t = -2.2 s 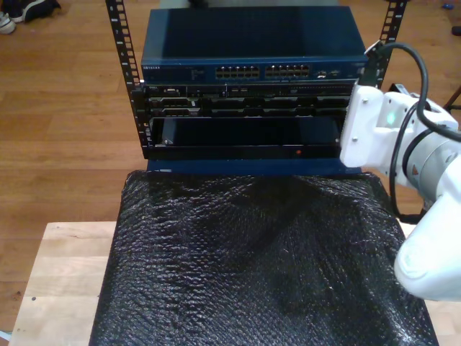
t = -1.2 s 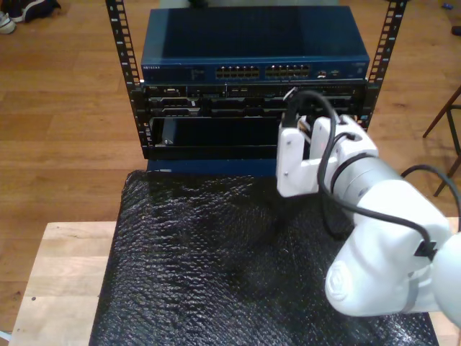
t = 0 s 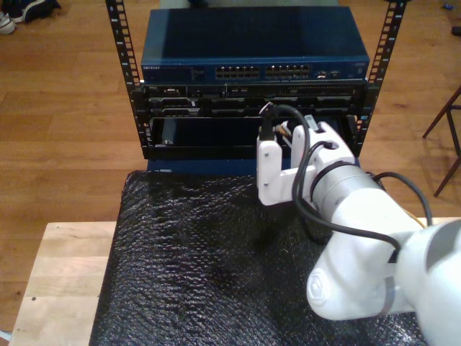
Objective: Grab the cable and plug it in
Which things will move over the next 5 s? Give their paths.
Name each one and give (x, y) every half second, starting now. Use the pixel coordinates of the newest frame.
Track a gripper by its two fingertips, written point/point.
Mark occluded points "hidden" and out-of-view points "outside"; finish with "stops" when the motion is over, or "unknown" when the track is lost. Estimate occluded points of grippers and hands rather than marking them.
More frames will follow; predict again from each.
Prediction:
robot's right gripper: (293, 135)/(293, 130) (290, 135)/(290, 130) (283, 125)/(283, 119) (290, 99)/(290, 93) (291, 92)/(291, 87) (302, 89)/(303, 84) (309, 93)/(309, 89) (304, 89)/(305, 85) (303, 91)/(303, 87) (308, 88)/(309, 84) (308, 88)/(308, 84)

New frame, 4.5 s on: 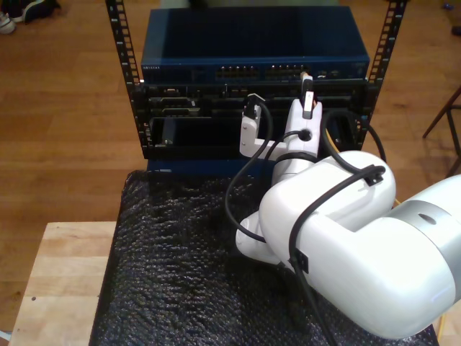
robot's right gripper: (308, 88)/(309, 84) (308, 88)/(308, 84) (304, 89)/(305, 85) (298, 94)/(298, 90) (304, 88)/(305, 84) (314, 82)/(315, 78) stops

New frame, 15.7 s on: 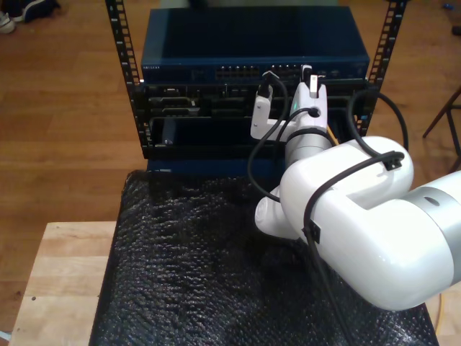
robot's right gripper: (307, 77)/(308, 73) (307, 76)/(308, 72) (307, 74)/(308, 70) (305, 85)/(308, 72) (296, 101)/(300, 86) (321, 109)/(326, 89) (395, 164)/(389, 119) outside outside outside outside

